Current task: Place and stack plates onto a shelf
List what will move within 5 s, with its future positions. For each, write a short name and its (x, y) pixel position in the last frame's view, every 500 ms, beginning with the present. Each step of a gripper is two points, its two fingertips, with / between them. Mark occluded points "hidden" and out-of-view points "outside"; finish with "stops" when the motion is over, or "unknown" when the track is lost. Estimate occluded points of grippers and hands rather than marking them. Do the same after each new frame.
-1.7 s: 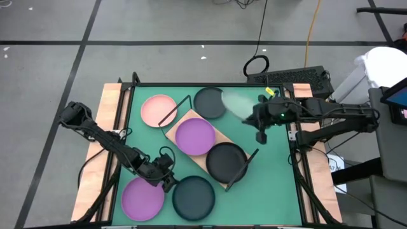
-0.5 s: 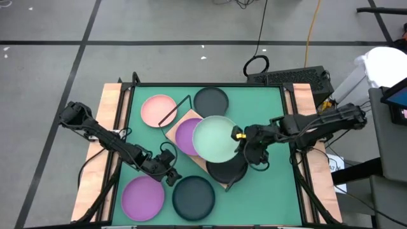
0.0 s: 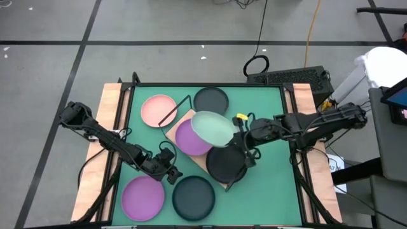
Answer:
light green plate: (214, 129) (216, 137) (219, 146) (223, 150) (225, 150) (228, 156) (231, 160) stops
robot's right gripper: (223, 148)/(223, 148) (221, 147)/(221, 147) (219, 153)/(219, 153) (224, 159)/(224, 159) (228, 160)/(228, 159) (227, 164)/(228, 162) (246, 160)/(247, 159) (253, 176)/(253, 176) (252, 168)/(252, 168) (249, 173)/(249, 173) (251, 166)/(251, 166)

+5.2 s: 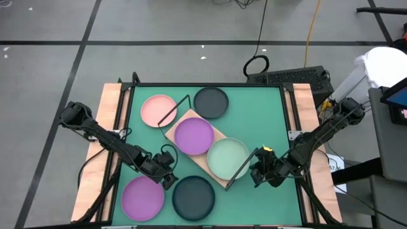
dark teal plate: (193, 198) (193, 198) (193, 198) (193, 198) (193, 198) (191, 199) (189, 195) (190, 167) (194, 135) (192, 127) (191, 130)
robot's left gripper: (173, 171)/(178, 179) (173, 170)/(178, 178) (173, 171)/(178, 179) (172, 180)/(177, 188) (178, 181)/(182, 188) (182, 182)/(182, 183) (182, 178)/(182, 178) (179, 152)/(179, 152) (177, 126)/(178, 126) (175, 121)/(176, 121) (174, 123)/(174, 123)
robot's right gripper: (249, 167)/(249, 167) (247, 170)/(247, 170) (252, 176)/(252, 176) (255, 178)/(255, 178) (256, 181)/(256, 181) (254, 180)/(254, 180) (253, 180)/(253, 180) (256, 186)/(256, 186) (259, 165)/(259, 165) (264, 131)/(264, 131) (266, 125)/(266, 125)

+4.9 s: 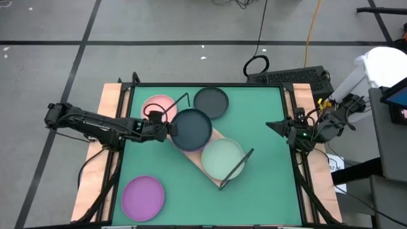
robot's left gripper: (174, 123)/(175, 123) (175, 128)/(175, 128) (172, 132)/(173, 132) (171, 130)/(173, 130) (170, 132)/(175, 130) (173, 136)/(180, 135) (170, 138)/(177, 138) (165, 151)/(172, 154) (153, 174)/(156, 179) (152, 175)/(151, 184) (150, 169)/(147, 181)
robot's right gripper: (266, 125)/(266, 125) (266, 125)/(266, 125) (267, 123)/(267, 123) (267, 122)/(267, 122) (267, 122)/(267, 122) (267, 122)/(267, 122) (267, 122)/(267, 122) (263, 125)/(263, 125) (256, 137)/(256, 137) (248, 144)/(248, 144) (246, 145)/(246, 145)

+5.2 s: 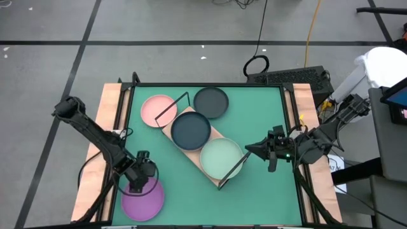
purple plate: (142, 198) (142, 198) (144, 202) (156, 199) (178, 179) (193, 151) (199, 133) (202, 130) (205, 133) (210, 140) (216, 144)
robot's left gripper: (150, 170)/(148, 181) (150, 173)/(149, 179) (150, 179)/(150, 180) (155, 176)/(155, 176) (170, 157)/(170, 157) (178, 133)/(178, 133) (181, 119)/(182, 119) (182, 117)/(183, 117) (187, 118)/(191, 121) (186, 117)/(193, 123) (187, 118)/(193, 125)
robot's right gripper: (246, 146)/(246, 146) (245, 144)/(245, 144) (243, 133)/(243, 133) (235, 118)/(235, 118) (222, 131)/(222, 130) (218, 138)/(221, 131) (218, 130)/(223, 124) (222, 121)/(223, 120) (224, 123)/(224, 123) (228, 124)/(228, 124) (231, 127)/(231, 127)

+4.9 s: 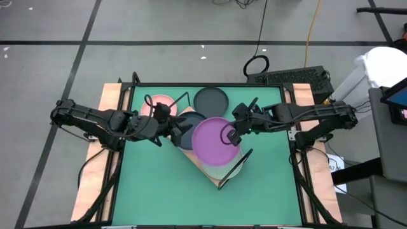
purple plate: (216, 141) (217, 153) (219, 156) (221, 159) stops
robot's right gripper: (231, 124)/(231, 124) (229, 135)/(229, 135) (232, 141)/(232, 141) (232, 142)/(233, 142) (229, 141)/(231, 140) (228, 119)/(230, 117) (229, 96)/(231, 96) (226, 98)/(232, 98) (223, 101)/(229, 101) (229, 104)/(231, 104) (226, 106)/(227, 106)

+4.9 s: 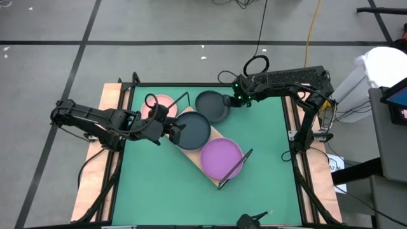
dark gray plate: (212, 107) (212, 100) (219, 93) (224, 101) (223, 121) (220, 139) (221, 150) (223, 156) stops
robot's left gripper: (179, 119)/(186, 124) (178, 119)/(186, 124) (176, 118)/(184, 123) (176, 112)/(184, 116) (176, 107)/(184, 111) (176, 103)/(185, 108) (176, 101)/(184, 106) (176, 101)/(184, 106) (176, 100)/(183, 106) (172, 96)/(180, 100) (154, 88)/(163, 90)
robot's right gripper: (227, 107)/(227, 107) (227, 98)/(227, 98) (235, 91)/(235, 91) (240, 98)/(240, 98) (236, 114)/(236, 114) (234, 128)/(234, 128) (233, 139)/(233, 139) (235, 140)/(235, 140) (235, 146)/(235, 146) (233, 145)/(237, 142) (232, 138)/(238, 135)

